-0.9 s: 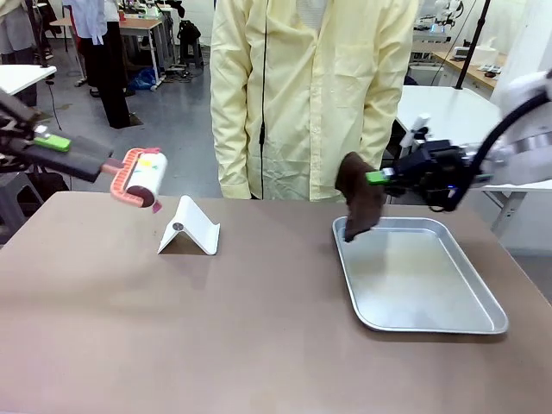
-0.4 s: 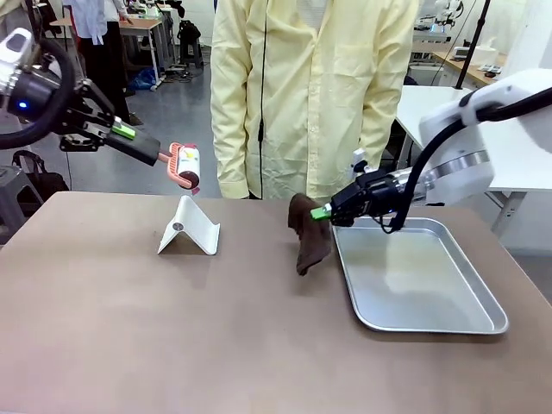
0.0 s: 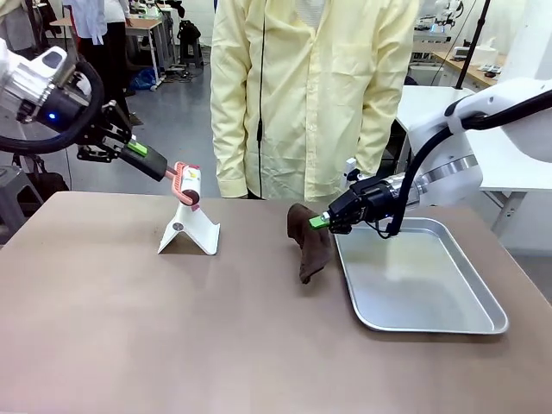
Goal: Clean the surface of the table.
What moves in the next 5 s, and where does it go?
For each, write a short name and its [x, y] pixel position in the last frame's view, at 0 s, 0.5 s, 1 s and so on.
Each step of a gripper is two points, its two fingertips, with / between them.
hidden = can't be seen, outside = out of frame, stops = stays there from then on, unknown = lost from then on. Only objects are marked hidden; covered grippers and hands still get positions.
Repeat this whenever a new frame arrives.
lint roller with black handle: [166, 173] [170, 175] [171, 177] [182, 189] [191, 200] [197, 208] stops
folded brown towel: [310, 241] [310, 242] [311, 244] [308, 243] [307, 245] [304, 248] [305, 247] [305, 247] [306, 249] [307, 251] [307, 253]
robot's left gripper: [144, 152]/[139, 159] [150, 157]/[145, 164] [152, 159]/[146, 166] [169, 169]/[163, 175] [177, 179]/[170, 184] [186, 186]/[179, 190] [185, 185]/[178, 190] [186, 188]/[179, 192] [190, 189]/[178, 196] [190, 187]/[168, 198] [191, 178]/[160, 195]
robot's right gripper: [309, 228]/[309, 226] [311, 229]/[311, 227] [311, 231]/[310, 229] [309, 228]/[308, 227] [303, 230]/[302, 229] [303, 235]/[302, 233] [303, 234]/[302, 232] [304, 233]/[303, 231] [306, 234]/[305, 231] [314, 242]/[306, 219] [314, 246]/[303, 224]

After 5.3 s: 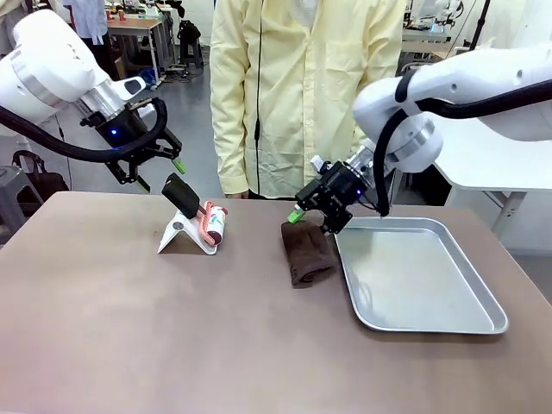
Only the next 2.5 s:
robot's left gripper: [186, 175]/[153, 192] [162, 168]/[130, 190] [115, 194]/[90, 222] [105, 192]/[83, 219] [51, 204]/[44, 230] [51, 208]/[44, 233]
robot's right gripper: [311, 242]/[291, 223] [334, 224]/[300, 211] [341, 250]/[310, 226] [398, 254]/[386, 220] [459, 255]/[478, 220] [458, 260]/[478, 226]

